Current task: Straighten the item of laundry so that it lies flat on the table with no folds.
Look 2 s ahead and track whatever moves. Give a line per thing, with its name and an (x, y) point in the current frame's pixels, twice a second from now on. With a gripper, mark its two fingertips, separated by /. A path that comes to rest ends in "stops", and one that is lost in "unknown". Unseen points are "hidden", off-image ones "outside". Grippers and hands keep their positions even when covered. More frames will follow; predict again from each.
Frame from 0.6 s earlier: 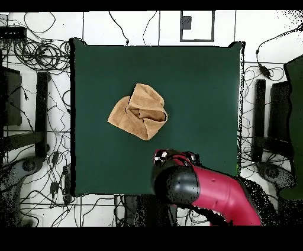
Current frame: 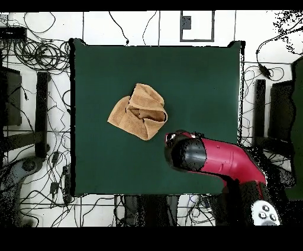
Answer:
gripper: (178, 135)/(188, 135) (168, 124)/(177, 122) (157, 116)/(166, 113) (154, 113)/(162, 109) (154, 110)/(163, 107)

